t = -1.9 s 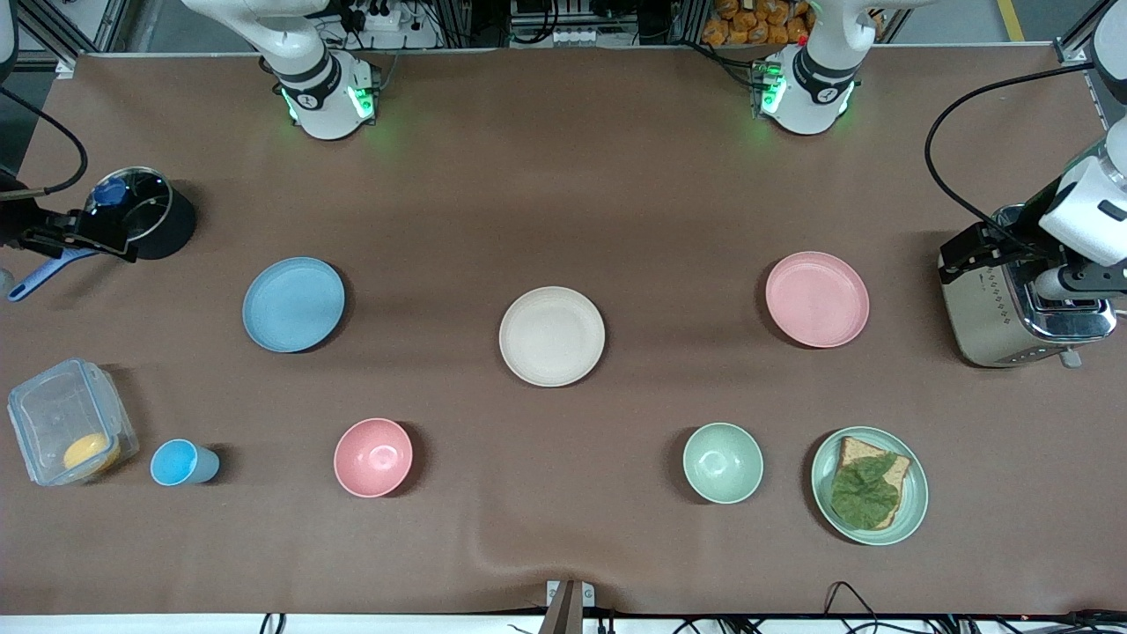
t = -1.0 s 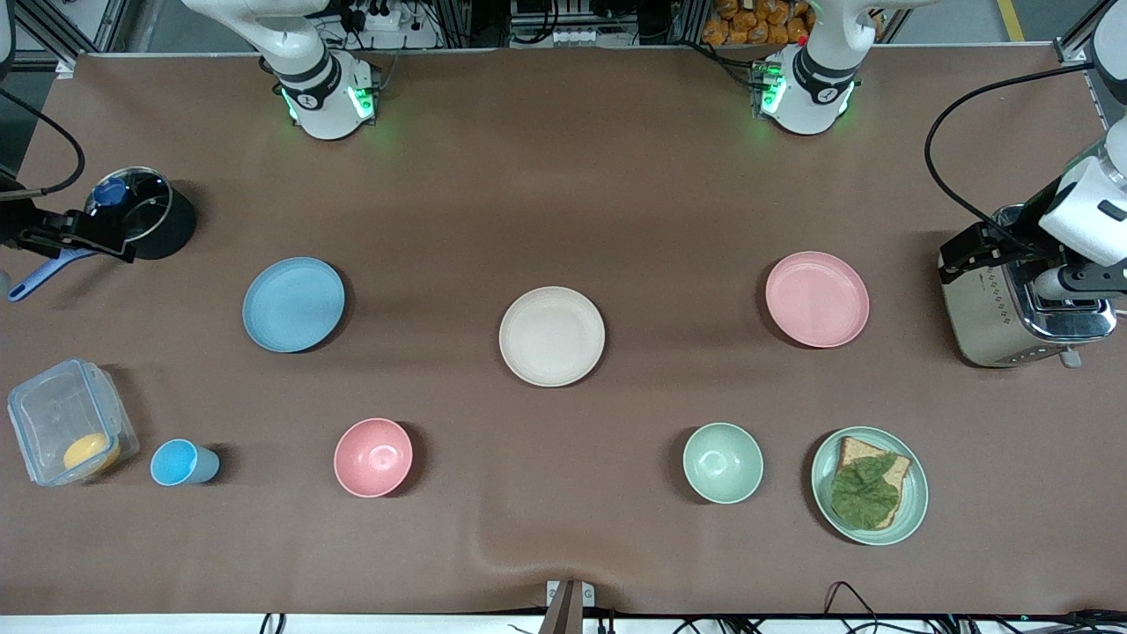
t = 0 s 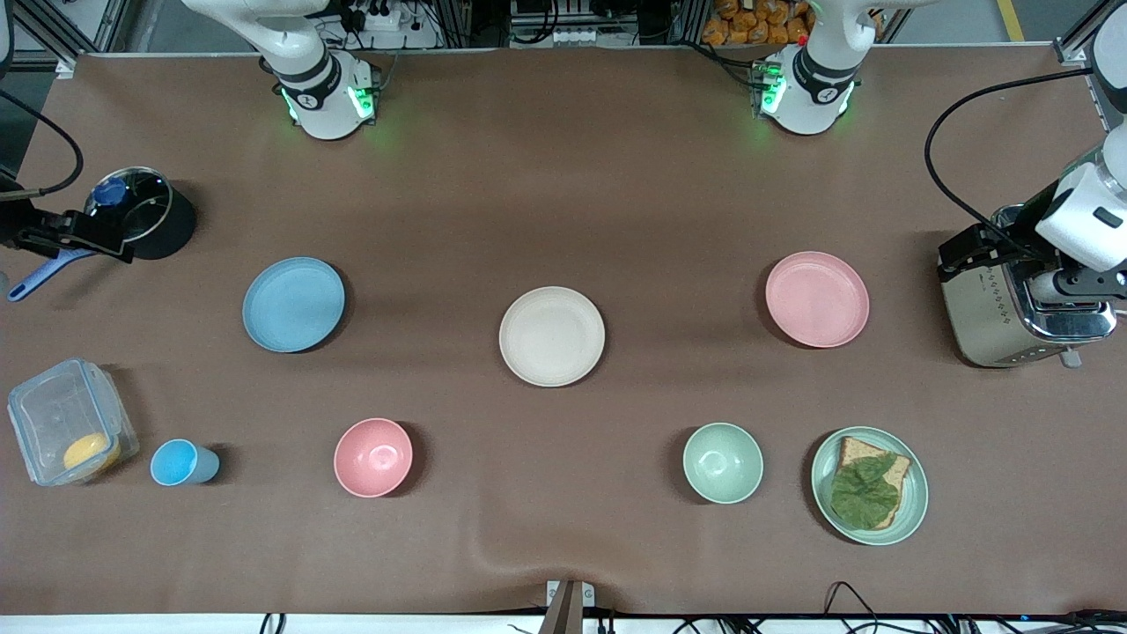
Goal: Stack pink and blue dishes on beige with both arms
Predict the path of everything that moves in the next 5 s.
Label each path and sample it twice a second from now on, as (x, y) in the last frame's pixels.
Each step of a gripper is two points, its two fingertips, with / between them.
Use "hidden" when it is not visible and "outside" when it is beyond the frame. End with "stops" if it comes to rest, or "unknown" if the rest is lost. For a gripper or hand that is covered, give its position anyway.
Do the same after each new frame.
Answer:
pink plate: (817, 299) (817, 299) (817, 299) (817, 299) (817, 299) (817, 299) (817, 299) (802, 309) (786, 320) (682, 334) (589, 346)
robot's left gripper: (942, 278)/(1012, 277) (941, 276)/(1010, 275) (940, 275)/(1009, 275) (923, 282)/(988, 281) (867, 308)/(918, 306) (842, 318)/(885, 321) (846, 314)/(874, 321) (853, 317)/(856, 318) (842, 330)/(844, 331) (735, 343)/(738, 344) (629, 346)/(632, 347)
robot's right gripper: (61, 252)/(129, 256) (59, 252)/(127, 256) (26, 255)/(91, 257) (79, 291)/(133, 288) (160, 311)/(205, 302) (208, 322)/(243, 311) (231, 324)/(264, 313) (251, 321)/(266, 315) (261, 313)/(262, 312) (255, 314)/(256, 313) (251, 316)/(252, 316)

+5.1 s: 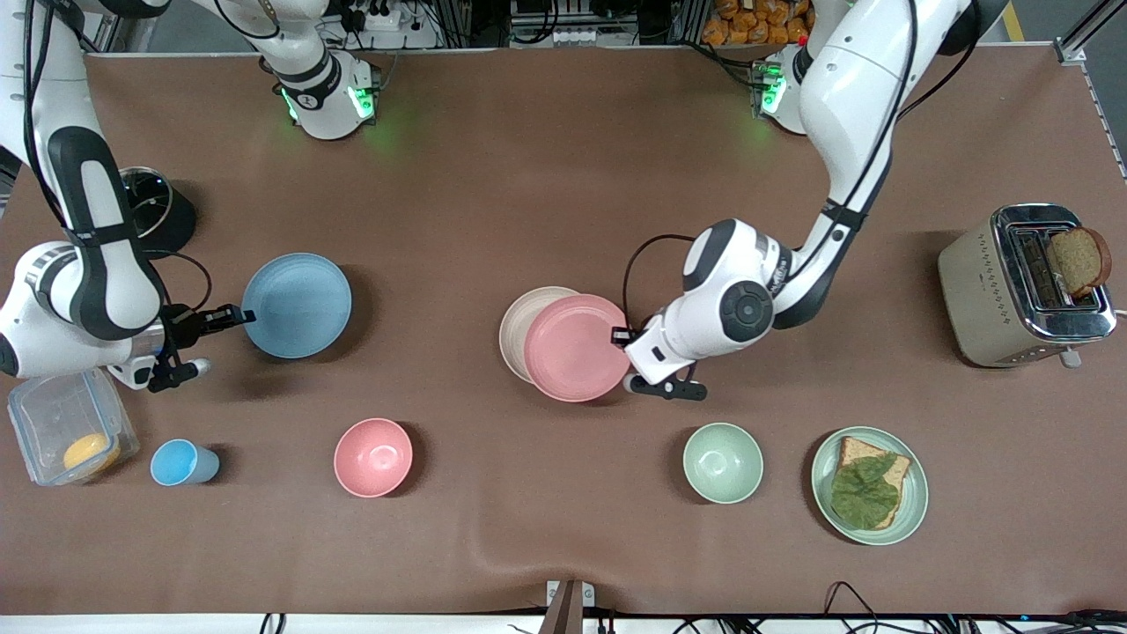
blue plate: (296, 305) (306, 305) (342, 310) (425, 313) (511, 309) (542, 313) (549, 327) stops
pink plate: (578, 347) (540, 328) (549, 335) stops
robot's left gripper: (624, 346)/(626, 347) (580, 327)/(587, 329) (596, 349)/(636, 360) (699, 368)/(756, 379) (836, 352)/(904, 352) (892, 324)/(961, 323) (944, 322)/(1013, 321) (945, 297)/(1013, 296) stops
robot's right gripper: (251, 316)/(252, 316) (259, 314)/(260, 314) (288, 317)/(289, 317) (381, 309)/(382, 309) (464, 300)/(466, 300) (498, 308)/(499, 308) (482, 319)/(508, 319) (382, 338)/(426, 347) (240, 339)/(289, 348) (147, 315)/(206, 325) (66, 246)/(135, 256)

